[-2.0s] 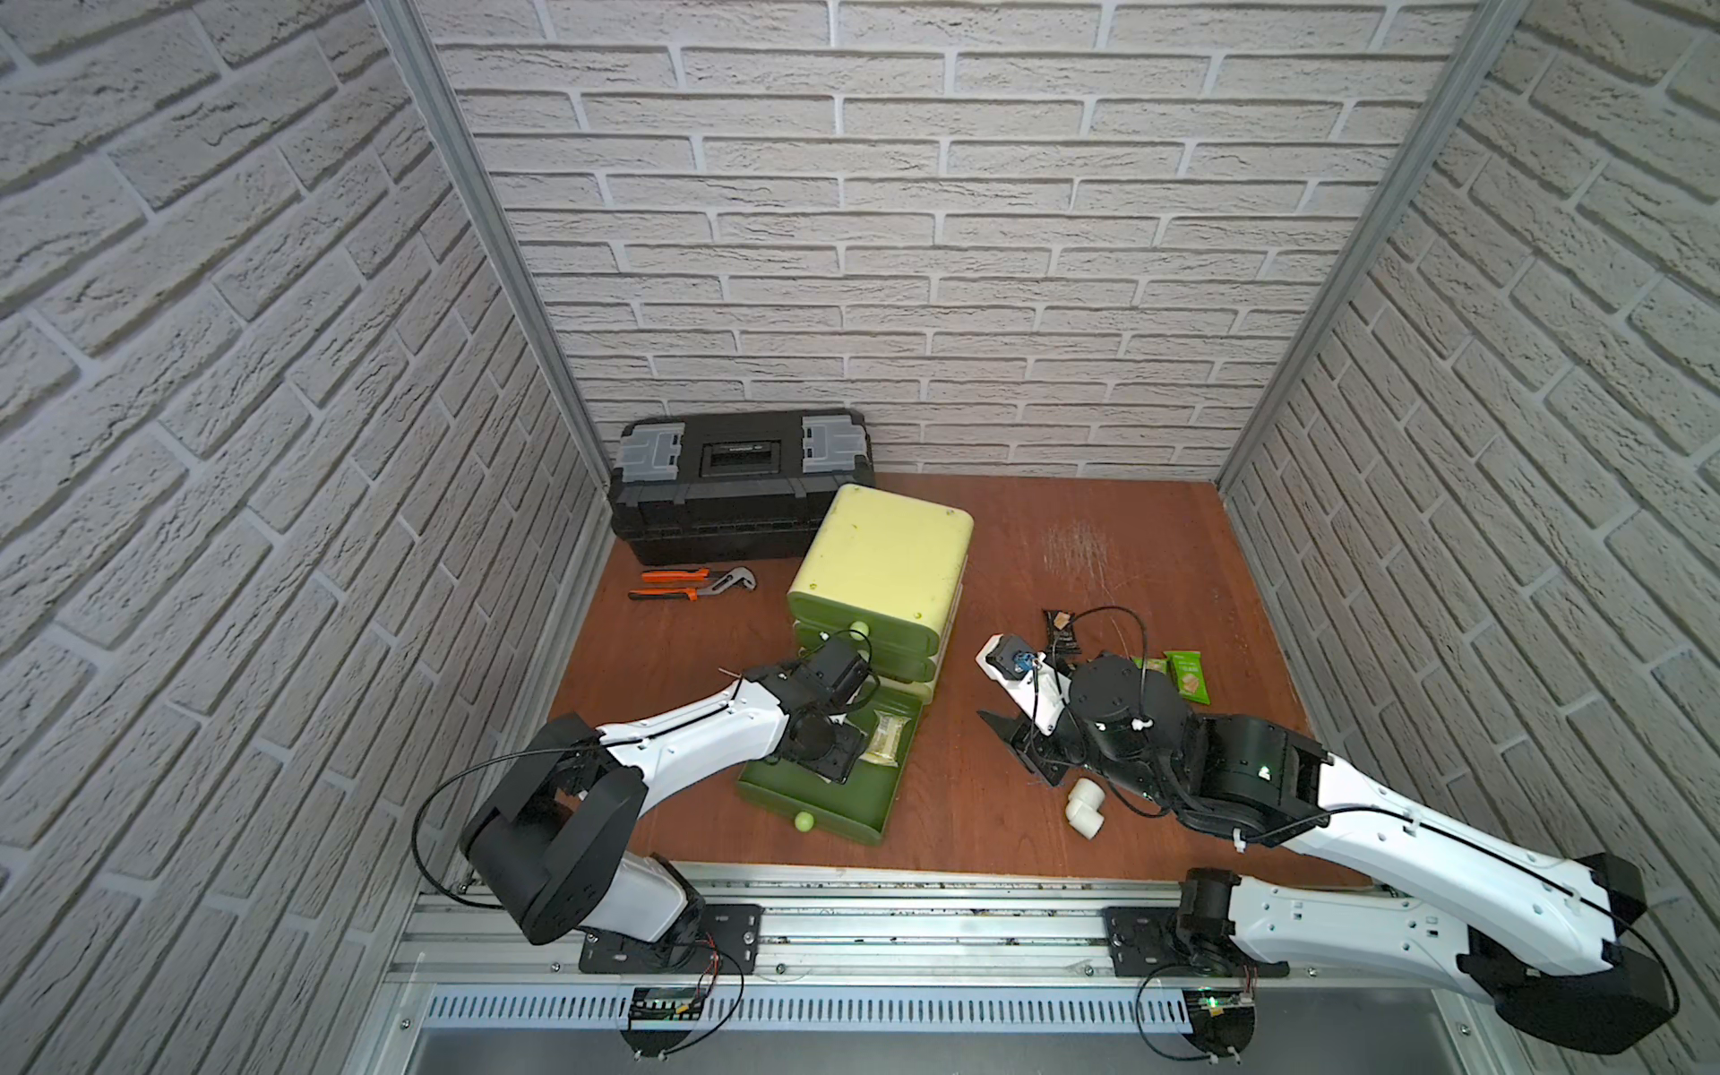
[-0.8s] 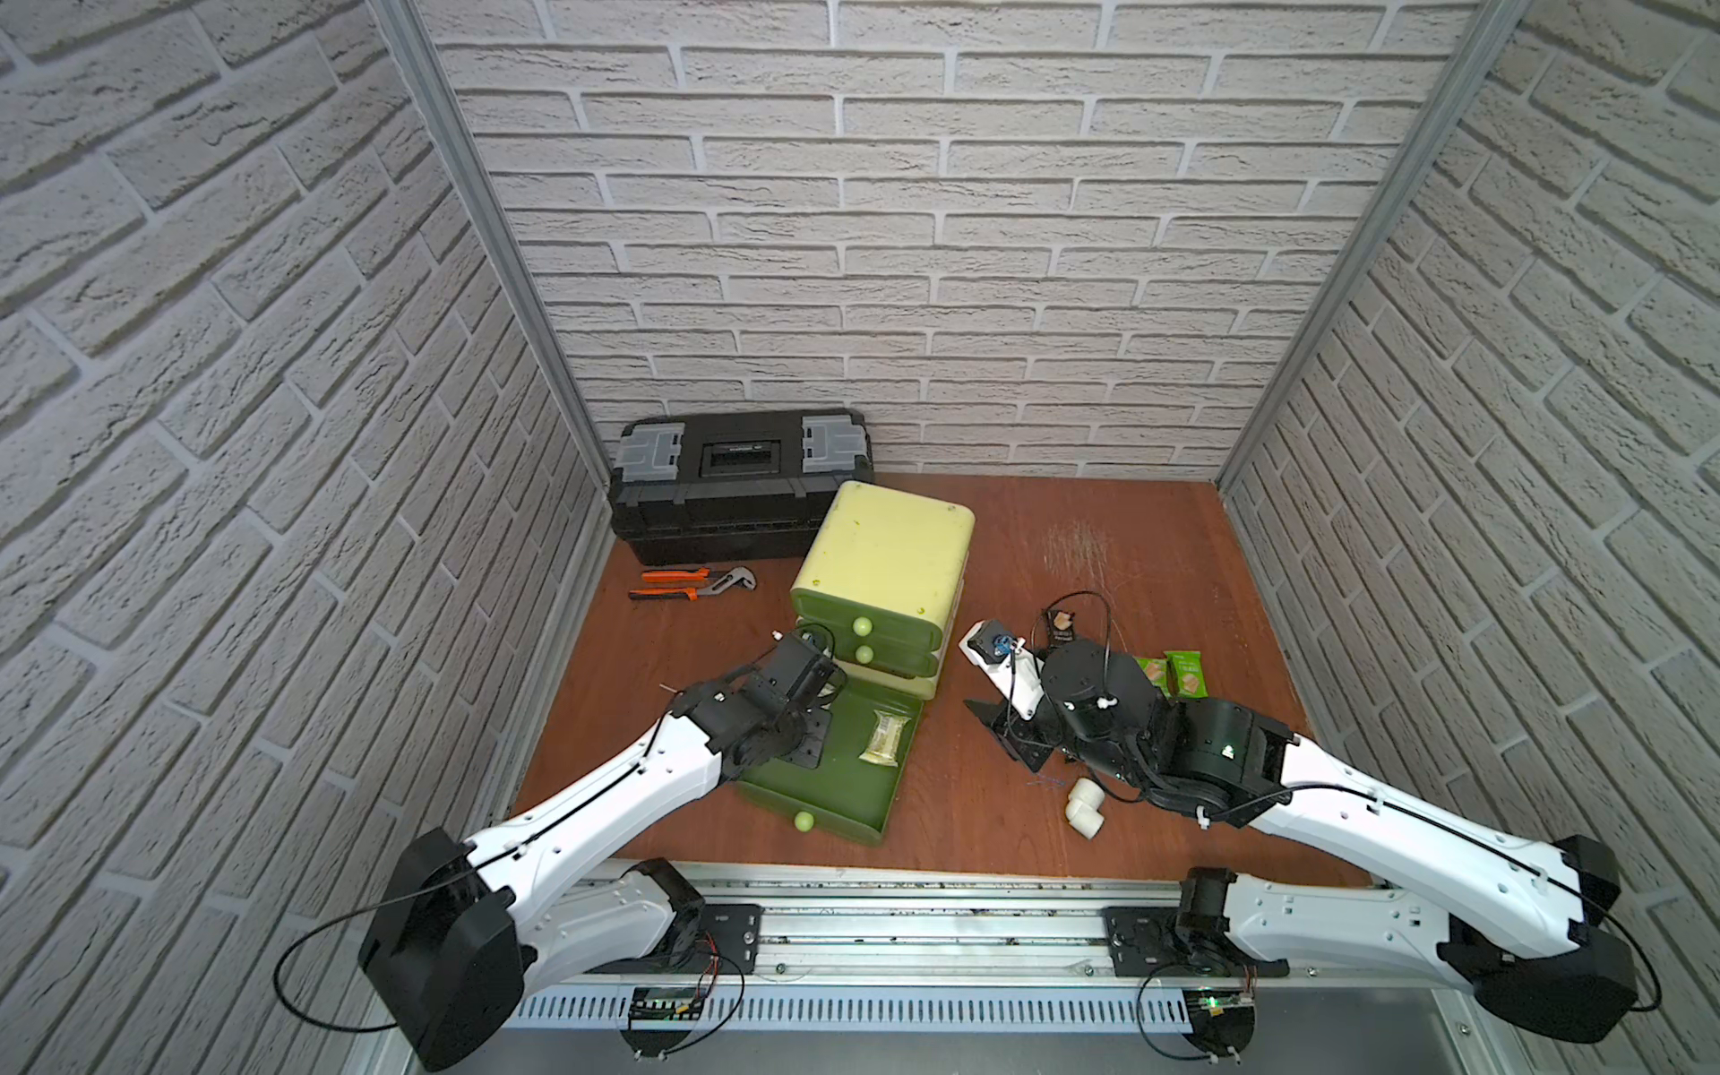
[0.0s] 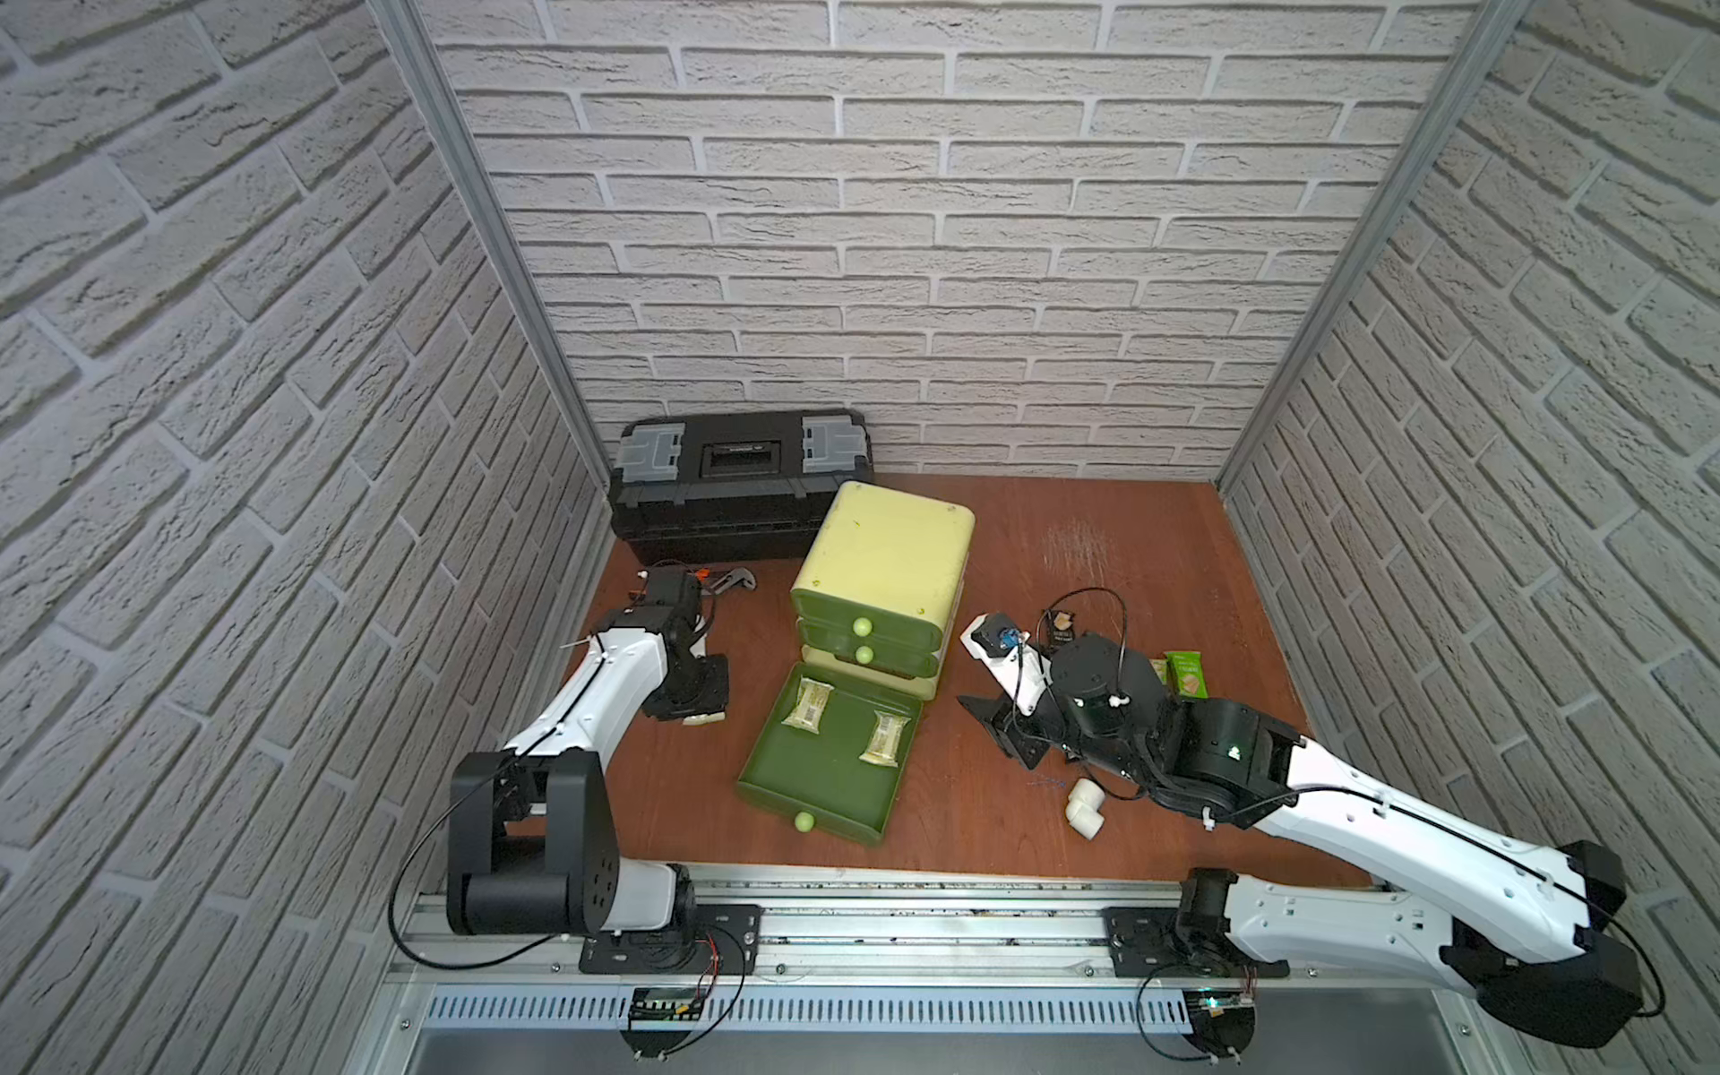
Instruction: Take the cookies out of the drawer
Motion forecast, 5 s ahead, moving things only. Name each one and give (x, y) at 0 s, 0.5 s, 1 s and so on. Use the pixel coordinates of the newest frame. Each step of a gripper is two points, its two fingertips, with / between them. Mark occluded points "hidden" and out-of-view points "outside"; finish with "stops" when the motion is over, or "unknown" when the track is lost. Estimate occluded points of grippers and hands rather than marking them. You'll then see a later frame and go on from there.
beige cookie packet: (809, 704) (809, 704) (809, 704) hidden hidden hidden hidden hidden hidden hidden (739, 715)
left gripper: (693, 715)/(715, 712) (685, 720)/(718, 718) (707, 677)/(742, 675) (791, 731)/(818, 737) (804, 734)/(831, 742) (810, 734)/(834, 745) (818, 742)/(841, 747) (821, 741)/(842, 746) (816, 736)/(834, 741) (769, 734)/(787, 736) (728, 723)/(750, 720)

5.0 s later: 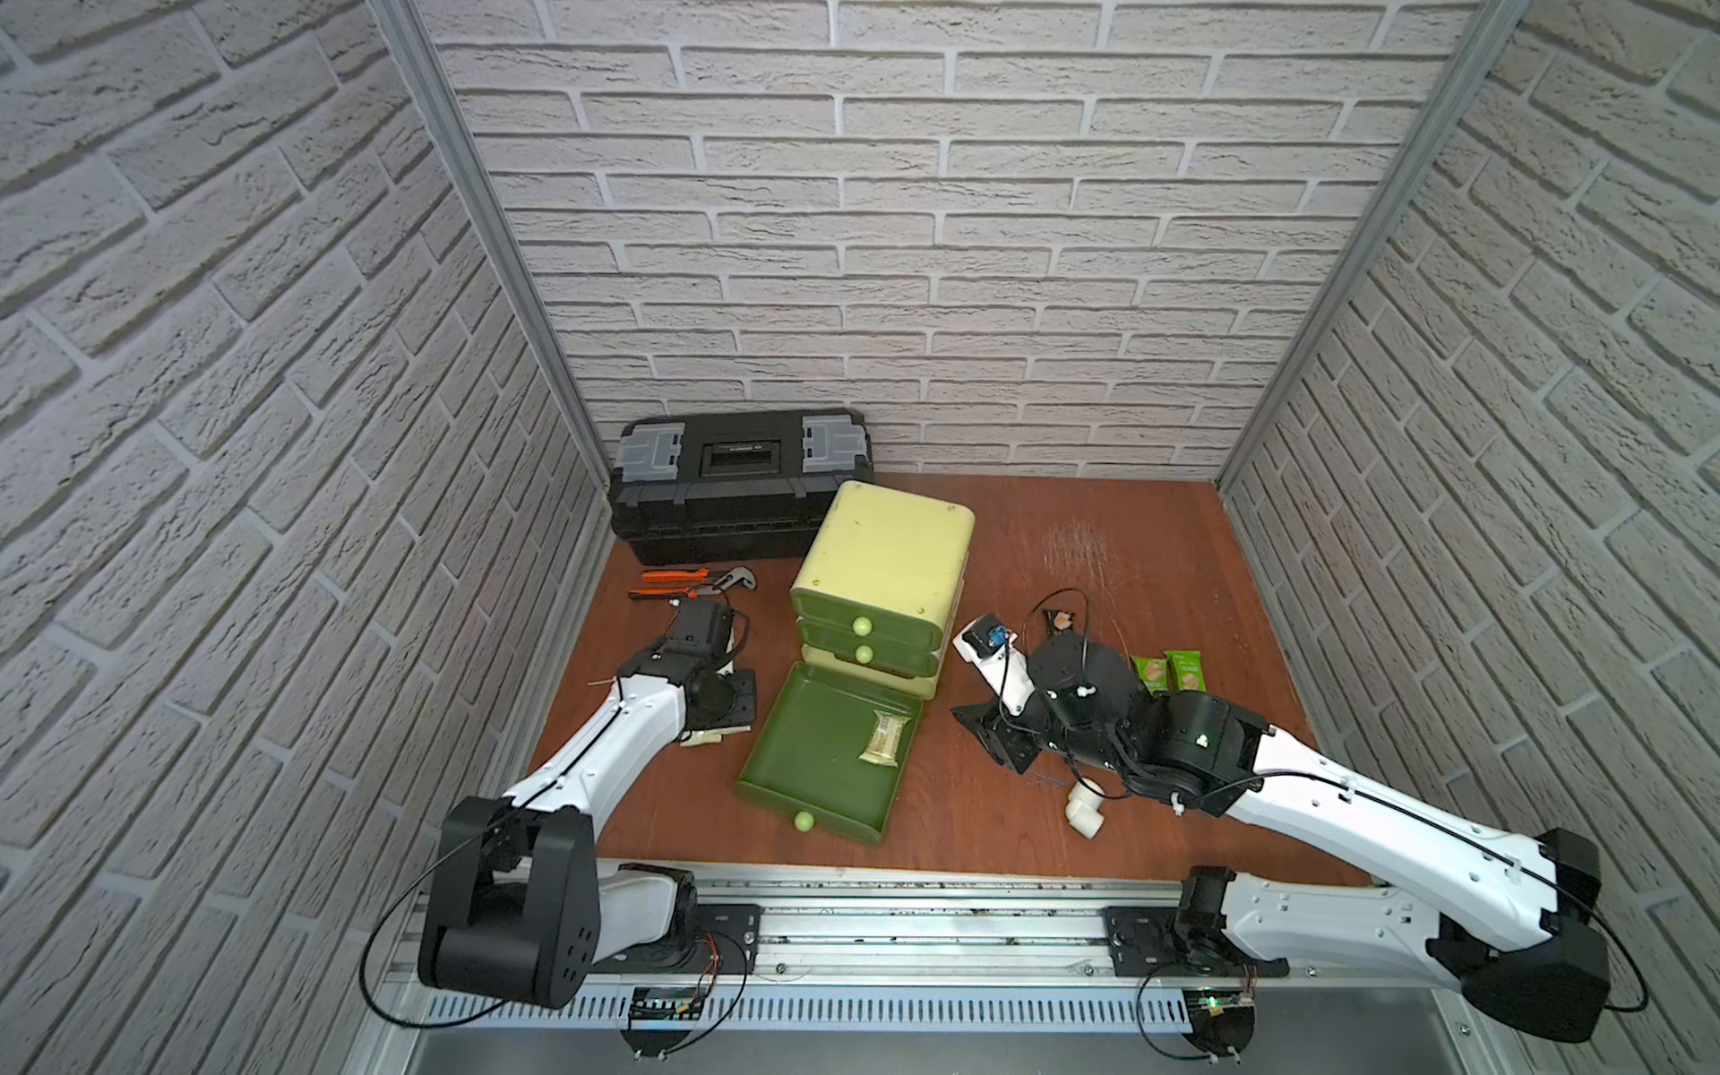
left gripper: (728, 723)/(750, 720) (726, 715)/(758, 709) (767, 723)/(798, 720) (809, 731)/(838, 731) (846, 751)/(876, 750) (861, 763)/(889, 761) (865, 774)/(890, 771) (871, 771)/(892, 769) (849, 771)/(871, 769) stops
right gripper: (951, 709)/(965, 726) (951, 709)/(965, 726) (938, 650)/(951, 668) (924, 591)/(938, 610) (904, 579)/(917, 598) stops

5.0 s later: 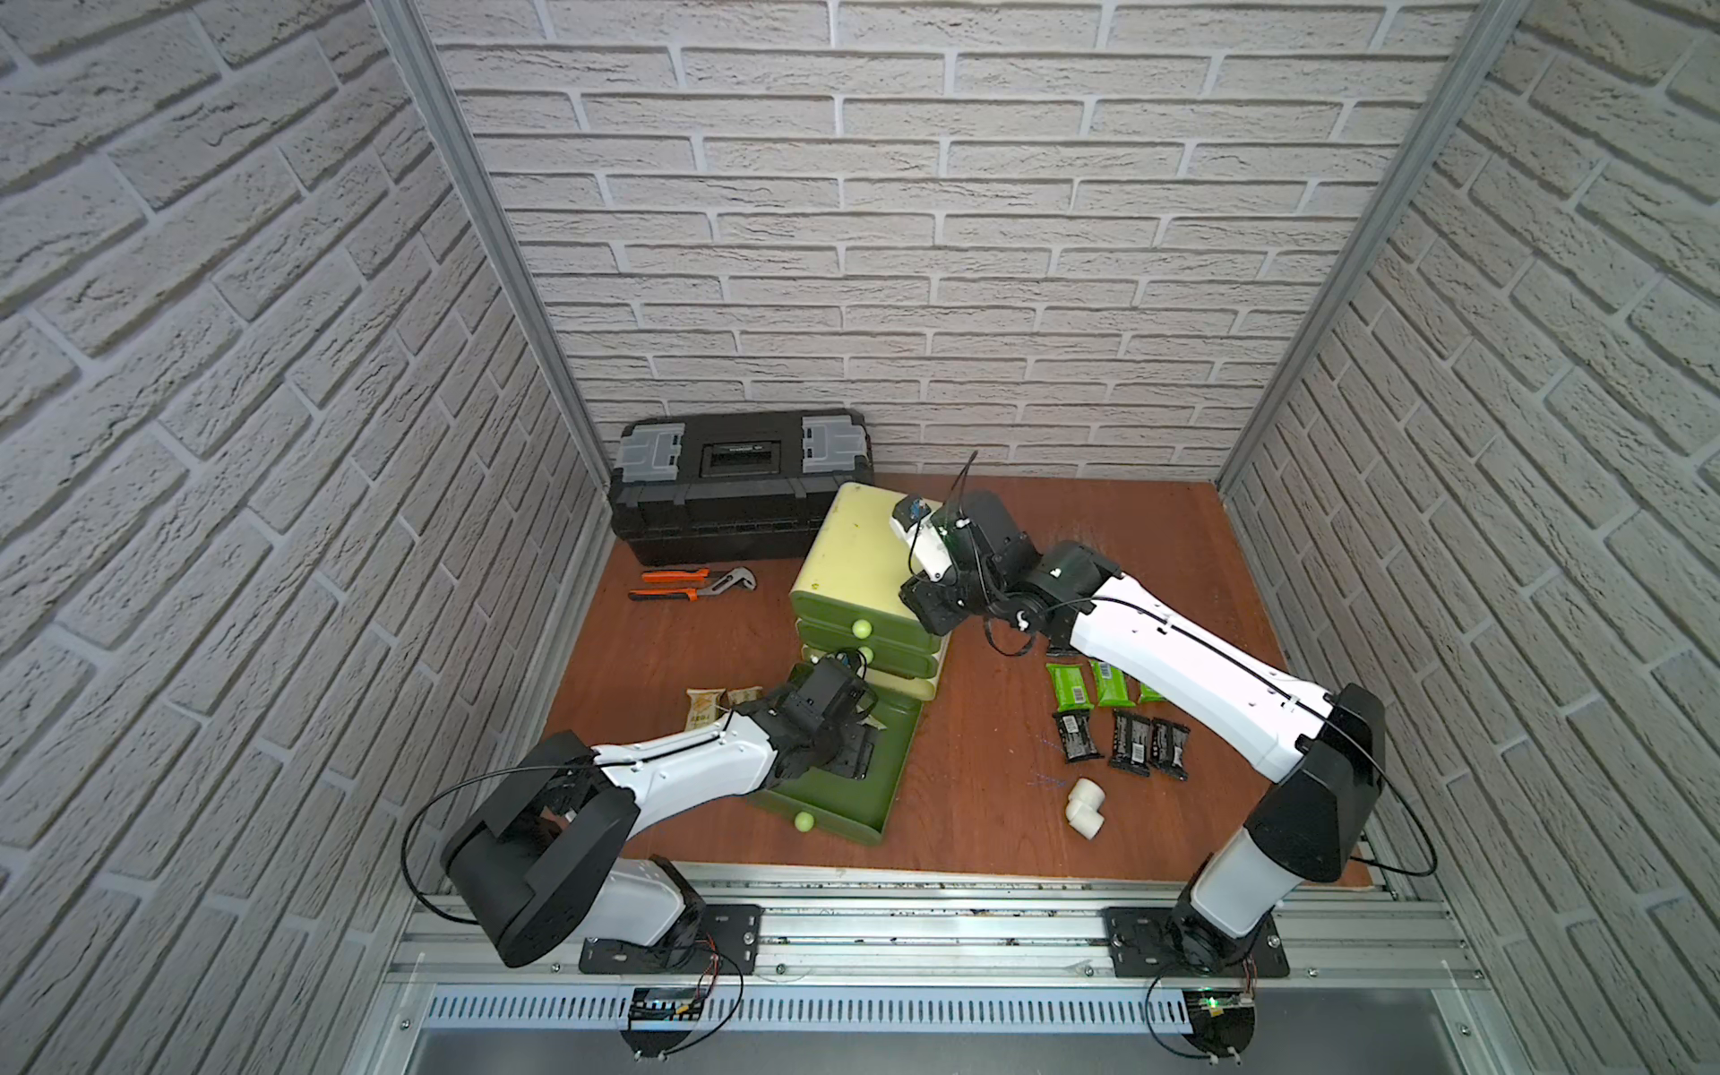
beige cookie packet: (860, 734) (854, 730) hidden hidden hidden hidden (661, 731) stops
left gripper: (847, 769)/(868, 769) (839, 763)/(859, 765) (820, 765)/(839, 768) (784, 757)/(804, 756) (742, 739)/(763, 732) (690, 734)/(709, 724) (666, 734)/(687, 723) (656, 728)/(688, 712) (688, 726)/(718, 709) (757, 793)/(779, 779) (782, 826)/(801, 813)

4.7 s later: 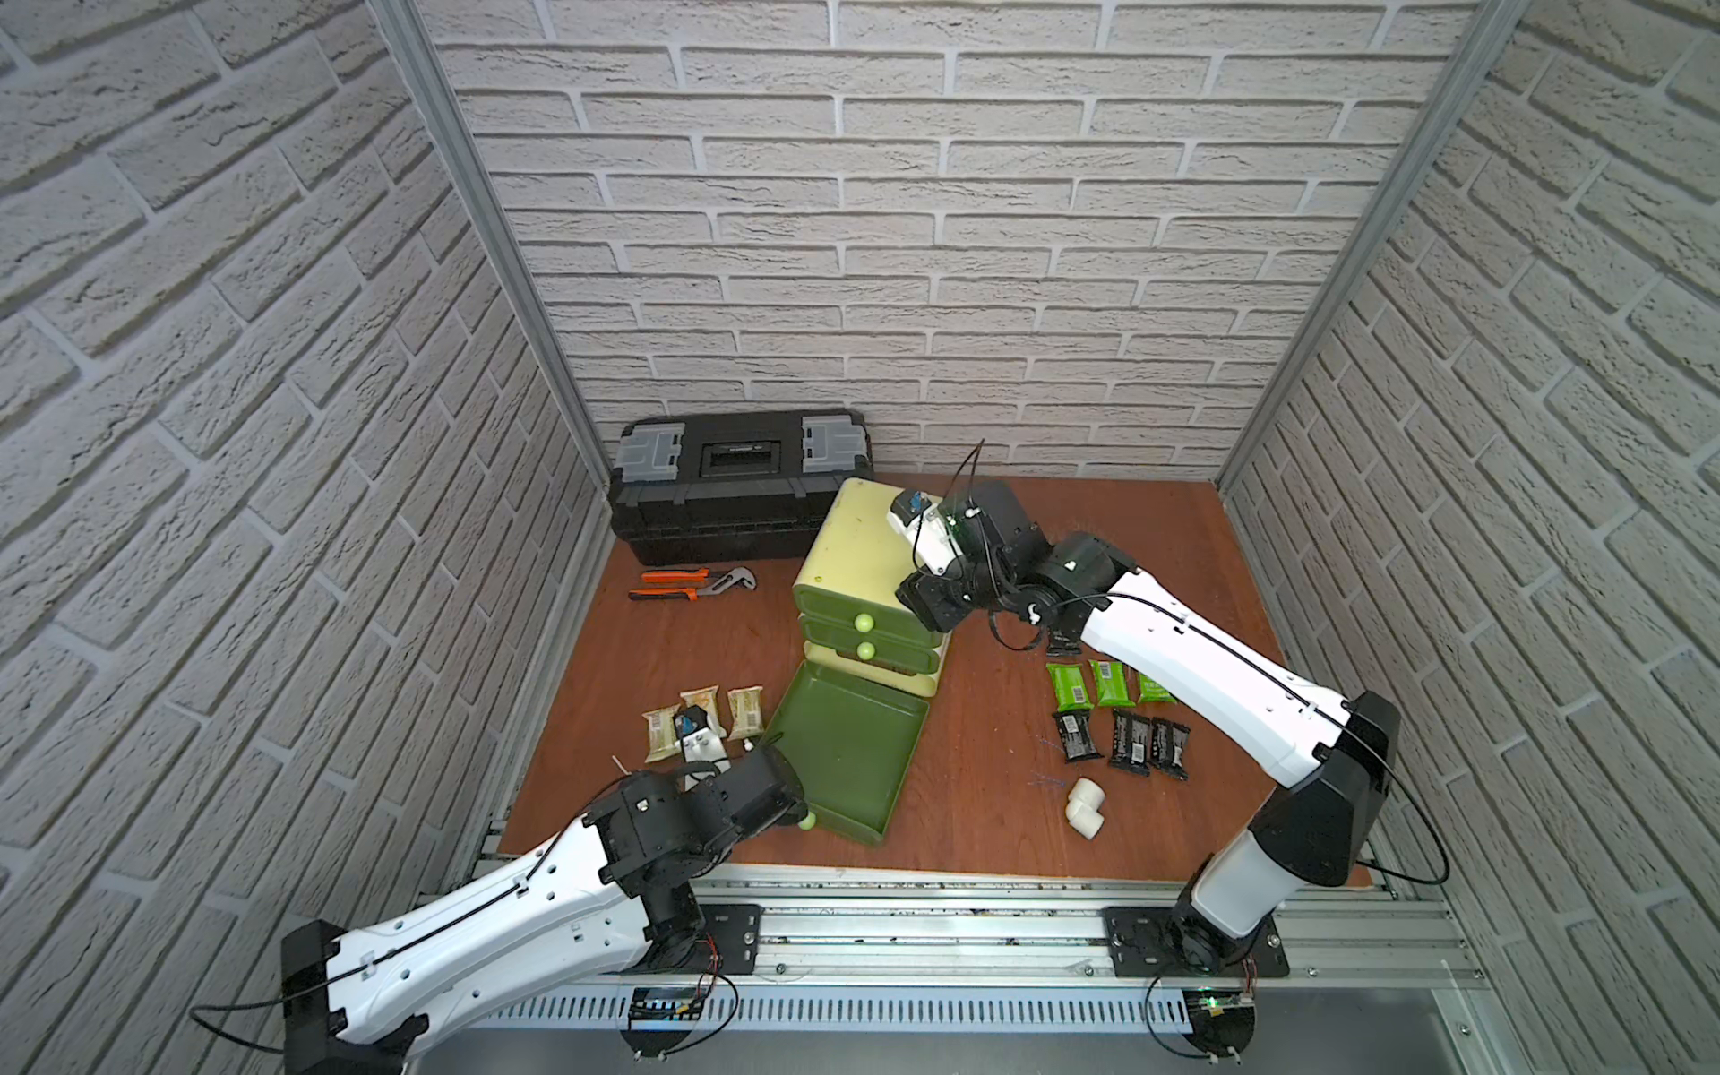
right gripper: (895, 589)/(908, 607) (888, 562)/(902, 580) (887, 562)/(900, 580) (889, 568)/(902, 587) (954, 634)/(965, 653) (976, 689)/(987, 707) (946, 709)/(956, 724) (916, 728)/(924, 742) (981, 661)/(989, 681) (906, 543)/(916, 564) (884, 575)/(898, 594)

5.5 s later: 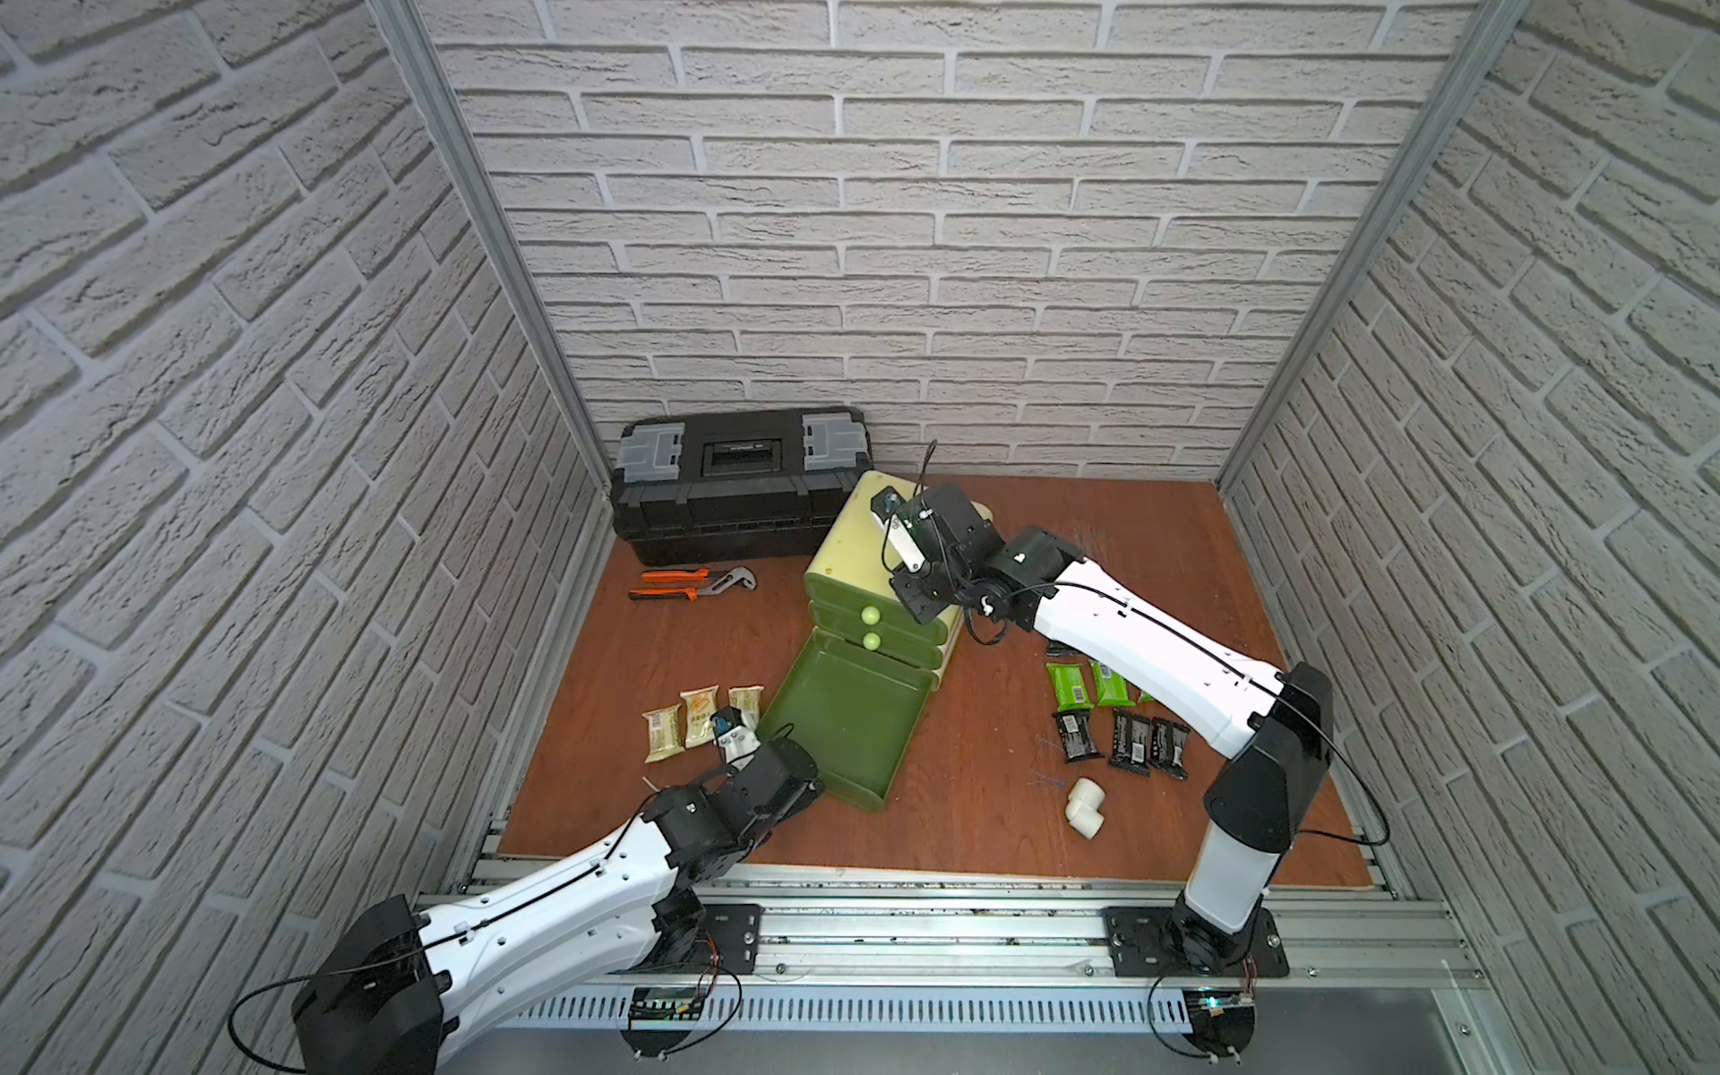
left gripper: (801, 793)/(817, 779) (795, 782)/(813, 766) (790, 771)/(809, 752) (772, 786)/(794, 769) (758, 797)/(782, 781) (759, 792)/(784, 776) (761, 789)/(785, 772) (762, 785)/(786, 769) (765, 780)/(787, 764) stops

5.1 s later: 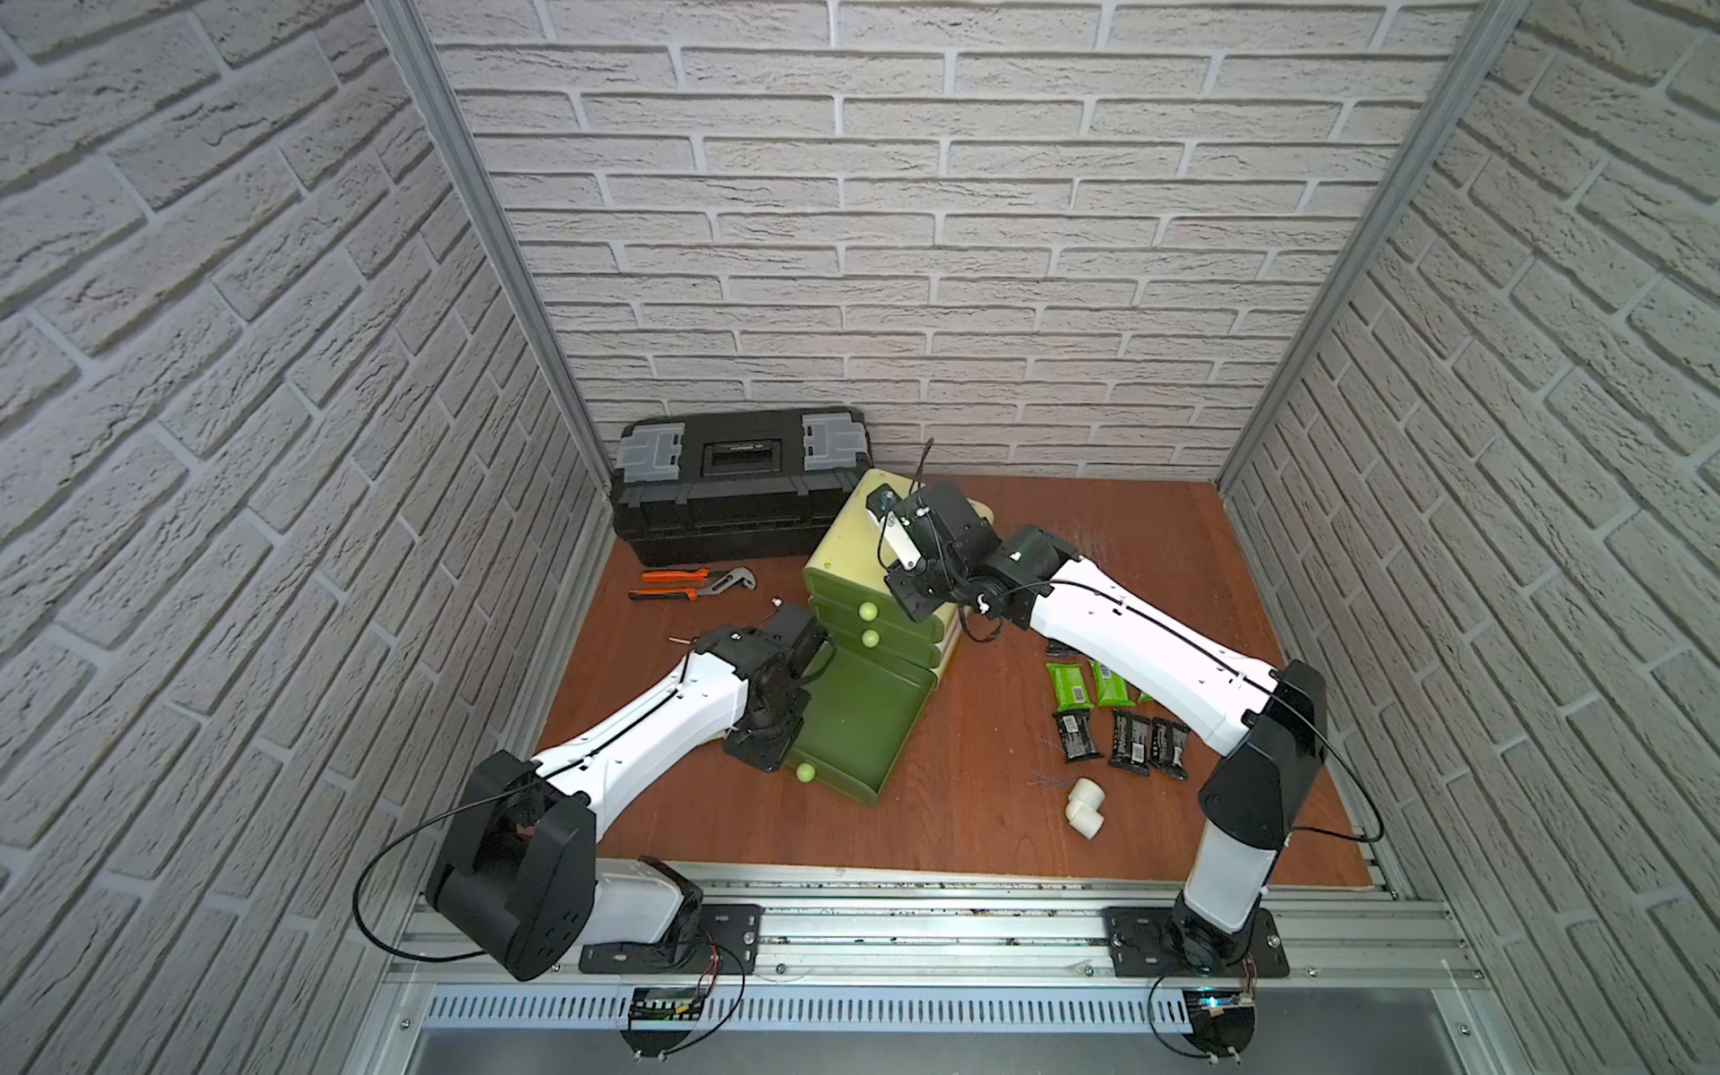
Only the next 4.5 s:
green drawer with round knob: (849, 712) (857, 696) (859, 692) (861, 688) (868, 675) (883, 647) (892, 629) stops
left gripper: (769, 771)/(790, 755) (782, 758)/(804, 744) (790, 755)/(811, 739) (799, 752)/(818, 734) (813, 735)/(832, 716) (835, 701)/(853, 683) (842, 686)/(860, 666) (815, 684)/(835, 662) (726, 668)/(749, 647) (677, 694)/(707, 683)
right gripper: (884, 575)/(898, 594) (884, 575)/(898, 594) (884, 575)/(898, 594) (884, 575)/(898, 594) (884, 575)/(898, 594) (884, 575)/(898, 594) (884, 575)/(898, 594) (932, 567)/(944, 586) (1083, 595)/(1087, 620) (1111, 650)/(1113, 677)

